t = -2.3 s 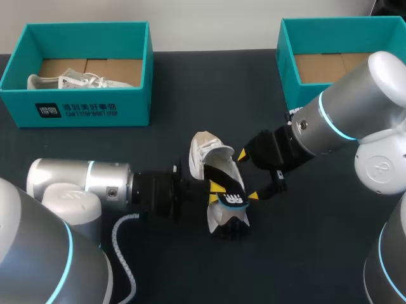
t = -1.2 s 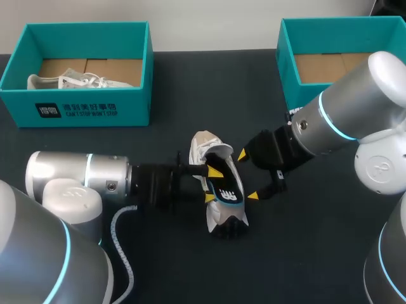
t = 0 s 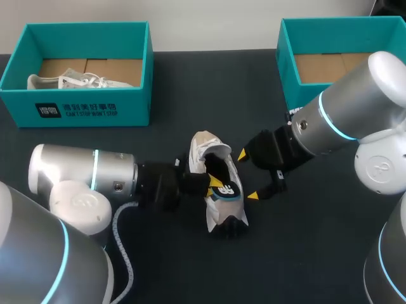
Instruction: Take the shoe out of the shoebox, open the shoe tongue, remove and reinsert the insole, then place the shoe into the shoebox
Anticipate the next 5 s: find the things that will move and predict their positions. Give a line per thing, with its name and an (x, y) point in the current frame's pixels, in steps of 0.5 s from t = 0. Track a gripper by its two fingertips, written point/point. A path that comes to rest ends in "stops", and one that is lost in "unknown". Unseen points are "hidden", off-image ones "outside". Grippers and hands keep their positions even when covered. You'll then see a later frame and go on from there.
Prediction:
robot's left gripper: (221, 188)/(221, 190) (225, 181)/(222, 194) (226, 196)/(226, 198) (224, 193)/(223, 195) (228, 178)/(223, 196) (226, 175)/(221, 194) (218, 176)/(213, 193) (216, 156)/(200, 180) (219, 147)/(190, 171) (222, 147)/(189, 168) (213, 153)/(178, 169)
robot's right gripper: (251, 198)/(242, 166) (251, 198)/(242, 166) (251, 198)/(242, 166) (251, 198)/(242, 166) (251, 198)/(242, 166) (251, 198)/(242, 166) (251, 198)/(242, 166) (251, 198)/(242, 166) (265, 186)/(258, 154) (288, 165)/(280, 132) (313, 148)/(303, 114)

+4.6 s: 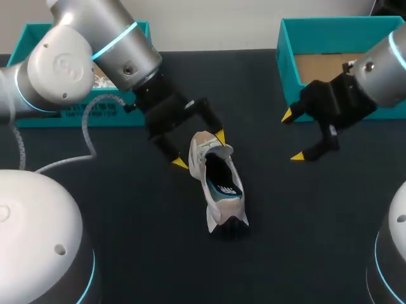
robot's left gripper: (222, 147)/(190, 168) (212, 153)/(179, 165) (202, 158)/(195, 158) (205, 166)/(204, 166) (221, 179)/(221, 179) (221, 193)/(221, 194) (225, 195)/(225, 195) (223, 208)/(223, 208) (229, 203)/(228, 203) (228, 215)/(228, 215) (226, 193)/(225, 193)
robot's right gripper: (294, 161)/(286, 127) (314, 147)/(304, 113) stops

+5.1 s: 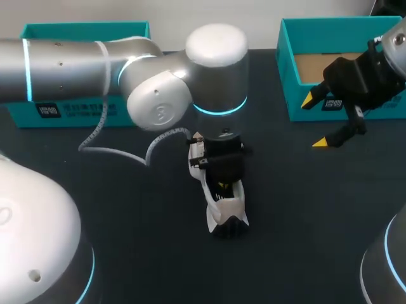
robot's left gripper: (223, 186)/(222, 186) (221, 177)/(205, 182) (231, 174)/(198, 182) (230, 160)/(195, 169) (226, 142)/(192, 153) (229, 136)/(195, 146) (230, 146)/(196, 154) (226, 154)/(202, 157) (222, 161)/(199, 164) (222, 148)/(196, 153) (216, 155)/(205, 157)

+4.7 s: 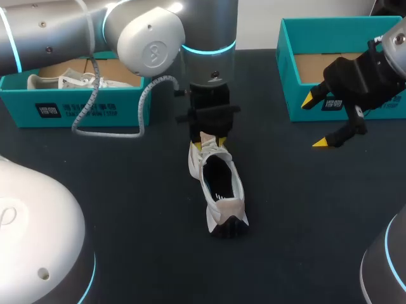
robot's left gripper: (216, 147)/(200, 151) (218, 160)/(207, 162) (219, 165)/(209, 167) (220, 166)/(211, 168) (220, 171)/(213, 173) (220, 172)/(210, 175) (223, 162)/(191, 174) (226, 163)/(197, 182) (220, 163)/(207, 191) (214, 177)/(219, 209) (217, 197)/(233, 227)

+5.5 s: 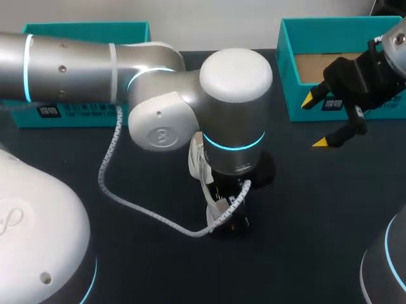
beige and white sneaker: (218, 184) (218, 184) (217, 182) (212, 173) (201, 153) (188, 123) (175, 92) (138, 63) (85, 33) (63, 23) (40, 12)
black insole with blue edge: (218, 178) (218, 178) (217, 176) (211, 168) (200, 148) (187, 119) (175, 90) hidden hidden hidden hidden
robot's left gripper: (223, 197)/(237, 228) (222, 204)/(232, 235) (227, 215)/(232, 233) (227, 224)/(229, 229) (223, 194)/(225, 199) (218, 161)/(220, 166) (205, 147)/(207, 152) (153, 105)/(154, 110) (90, 66)/(90, 70) (36, 41)/(35, 44) (18, 22)/(18, 25)

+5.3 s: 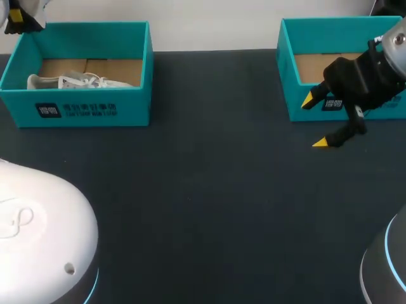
beige and white sneaker: (27, 6) (30, 5) (34, 3) (36, 2) (41, 2) (48, 4) (56, 14) (71, 29) (84, 45) (90, 56) (91, 61)
robot's left gripper: (19, 21)/(18, 24) (14, 18)/(13, 20) (10, 13)/(6, 16) (9, 12)/(4, 14) outside outside (2, 15)/outside (23, 33)/(17, 32) (36, 49)/(30, 48) (43, 59)/(38, 58) (46, 68)/(41, 68)

